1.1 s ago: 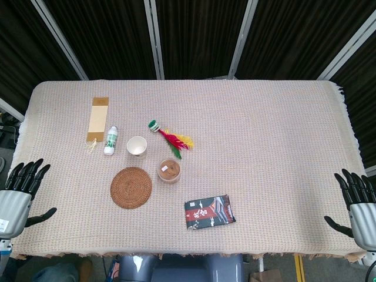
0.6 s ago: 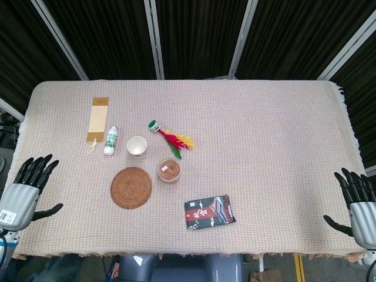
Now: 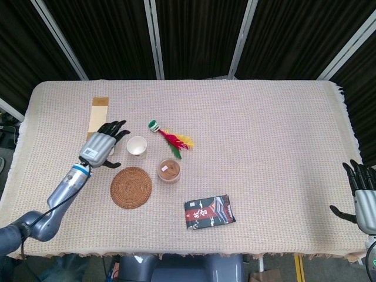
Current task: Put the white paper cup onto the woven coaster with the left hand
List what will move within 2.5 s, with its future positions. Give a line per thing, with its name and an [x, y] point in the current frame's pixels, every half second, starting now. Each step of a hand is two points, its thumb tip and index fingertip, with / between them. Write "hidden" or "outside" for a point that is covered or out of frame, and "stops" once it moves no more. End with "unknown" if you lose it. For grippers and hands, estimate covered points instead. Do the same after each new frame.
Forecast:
white paper cup: [137, 146] [137, 147] [137, 147] [125, 156] [122, 183] [127, 184]
left hand: [120, 164]/[129, 132] [137, 159]/[143, 137] [140, 156]/[143, 139] [128, 167]/[131, 149] [123, 193]/[129, 175] [122, 194]/[139, 156]

